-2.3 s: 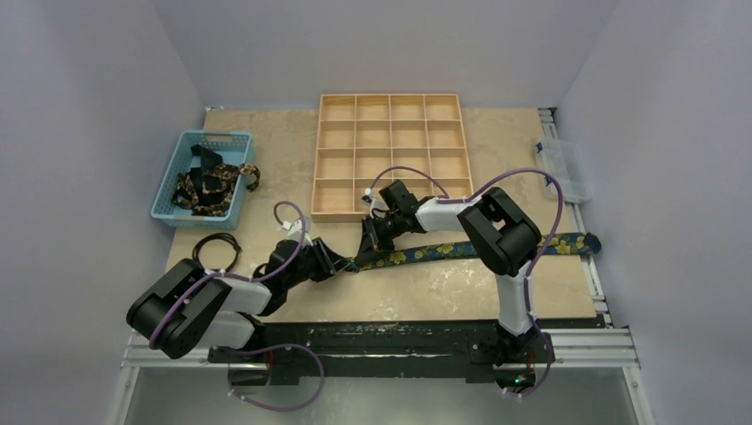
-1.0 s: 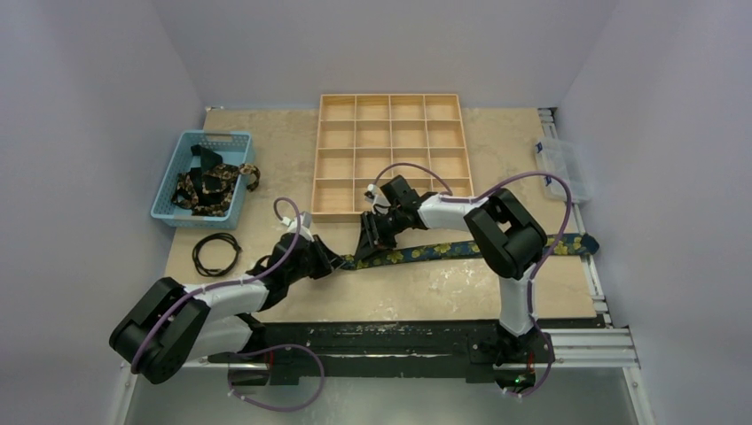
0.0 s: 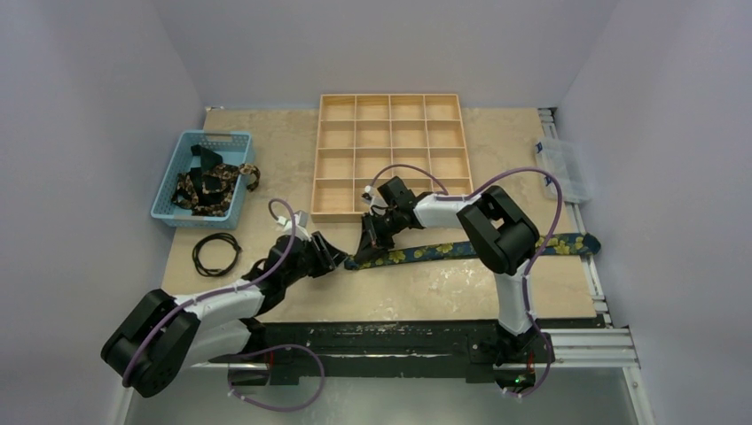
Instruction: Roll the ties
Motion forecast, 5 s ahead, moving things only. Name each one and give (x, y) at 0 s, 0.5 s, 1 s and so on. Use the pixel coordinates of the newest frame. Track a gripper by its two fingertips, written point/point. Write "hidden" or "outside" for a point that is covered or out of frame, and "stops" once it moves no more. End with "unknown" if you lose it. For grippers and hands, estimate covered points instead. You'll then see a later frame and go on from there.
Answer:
robot's left gripper: (337, 257)/(346, 254) (341, 255)/(352, 258) (361, 234)/(369, 253) (362, 252)/(368, 271) (363, 249)/(370, 269) (365, 253)/(371, 273) (369, 262)/(372, 280) (371, 254)/(375, 275) (376, 261)/(377, 270) stops
robot's right gripper: (357, 260)/(358, 260) (359, 261)/(361, 261) (361, 261)/(362, 261) (366, 262)/(367, 262) (370, 263)/(371, 263) (377, 262)/(378, 262) (384, 266)/(385, 266) (384, 266)/(385, 266) (385, 265)/(386, 265) (392, 255)/(399, 256) (386, 259)/(392, 261)

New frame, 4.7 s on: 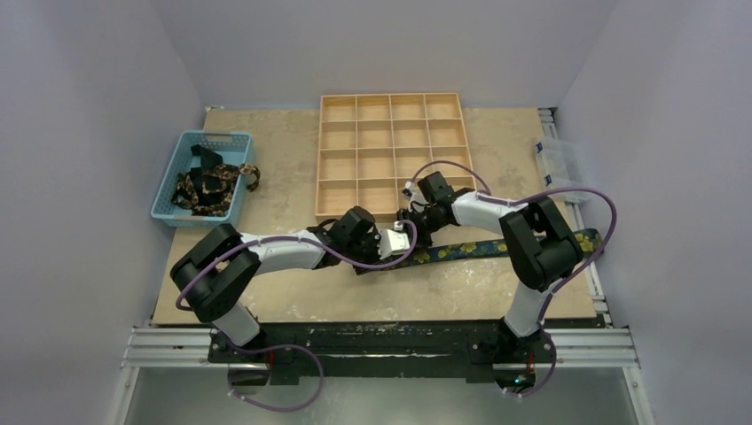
robot's left gripper: (378, 260)/(380, 268) (378, 260)/(380, 268) (378, 257)/(383, 275) (375, 253)/(383, 274) (384, 256)/(387, 265) (381, 254)/(383, 263) (381, 255)/(383, 263) (379, 254)/(384, 269) (381, 252)/(388, 270) (392, 255)/(395, 266) (385, 259)/(386, 264)

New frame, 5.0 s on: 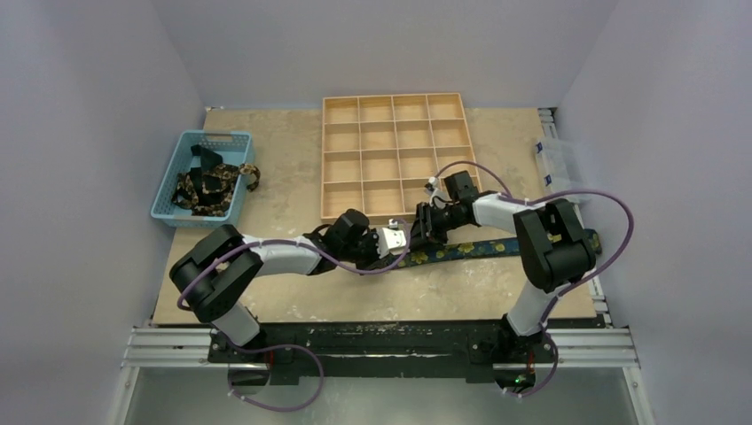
robot's right gripper: (403, 247)/(409, 250) (385, 259)/(393, 261) (386, 258)/(387, 258) (392, 261)/(393, 261) (397, 261)/(398, 261) (394, 252)/(403, 254) (381, 253)/(389, 255) (381, 259)/(382, 260) (384, 260)/(385, 261) (391, 259)/(392, 260) (394, 258)/(395, 258)

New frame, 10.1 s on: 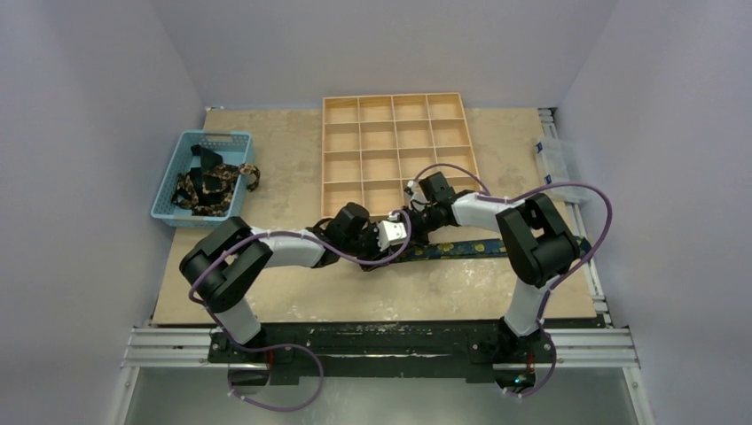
robot's right gripper: (390, 252)/(391, 253) (398, 254)/(399, 255) (404, 256)/(405, 257) (405, 257)/(407, 257) (405, 255)/(409, 257) (398, 239)/(409, 243) (388, 251)/(394, 253) (390, 252)/(397, 254) (395, 255)/(396, 255) (406, 257)/(407, 258) (407, 258)/(408, 258)

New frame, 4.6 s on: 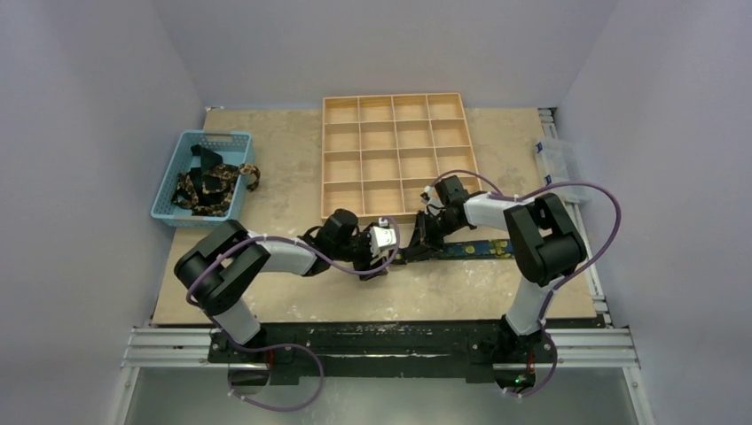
robot's left gripper: (383, 251)/(388, 271) (394, 246)/(398, 265) (403, 252)/(403, 260) (399, 255)/(400, 263) (392, 256)/(393, 264) (388, 254)/(390, 262) (389, 252)/(391, 260) (389, 252)/(392, 262) (387, 250)/(392, 269) (391, 247)/(397, 265) (400, 249)/(402, 258)
robot's right gripper: (406, 258)/(407, 258) (407, 258)/(408, 258) (407, 258)/(409, 258) (413, 247)/(416, 248) (412, 255)/(415, 256) (409, 254)/(412, 255) (393, 247)/(403, 249) (392, 252)/(394, 252) (399, 253)/(400, 253) (405, 255)/(406, 256) (405, 255)/(406, 255)

